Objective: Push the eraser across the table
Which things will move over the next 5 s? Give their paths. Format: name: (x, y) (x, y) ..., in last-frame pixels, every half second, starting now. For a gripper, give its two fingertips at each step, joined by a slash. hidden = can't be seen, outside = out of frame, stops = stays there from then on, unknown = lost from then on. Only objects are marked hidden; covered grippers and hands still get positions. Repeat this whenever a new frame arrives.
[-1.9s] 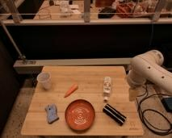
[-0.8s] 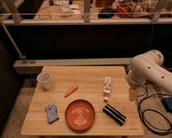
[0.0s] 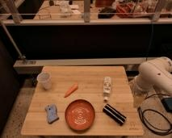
robot's right gripper: (137, 106)/(131, 86) (139, 110)/(133, 89) (141, 113)/(133, 92) (142, 117)/(134, 95) (142, 118)/(135, 99) (140, 114)/(138, 108) (139, 115)/(138, 112) (138, 118)/(137, 116) (137, 121)/(136, 119) (135, 123)/(134, 121) (134, 125)/(133, 123)

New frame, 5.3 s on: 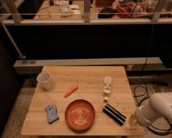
robot's right gripper: (133, 126)/(132, 123) (131, 127)/(130, 125) (129, 127)/(128, 125) (127, 128)/(126, 126) (126, 128)/(124, 126) (124, 129)/(123, 127) (122, 128)/(120, 126) (120, 128)/(119, 126) (119, 128)/(118, 126) (118, 128)/(117, 126) (117, 127)/(116, 125)

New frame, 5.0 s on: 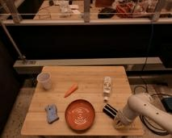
black eraser with white stripes: (114, 114) (114, 114) (114, 113) (114, 113) (114, 113) (114, 113) (114, 112) (114, 111) (115, 110) (115, 110) (115, 109)
robot's right gripper: (117, 127)/(116, 125) (117, 127)/(116, 125) (117, 126)/(115, 125) (116, 126)/(115, 124) (116, 126)/(115, 124) (116, 126)/(115, 124) (116, 125)/(115, 123) (117, 123)/(116, 121) (117, 123)/(116, 121) (117, 122)/(116, 120) (118, 120)/(117, 119)

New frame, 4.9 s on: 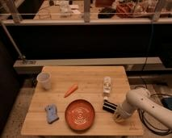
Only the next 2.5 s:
robot's right gripper: (118, 120)/(117, 119) (118, 119)/(117, 118) (118, 119)/(116, 117) (117, 118)/(116, 117) stops

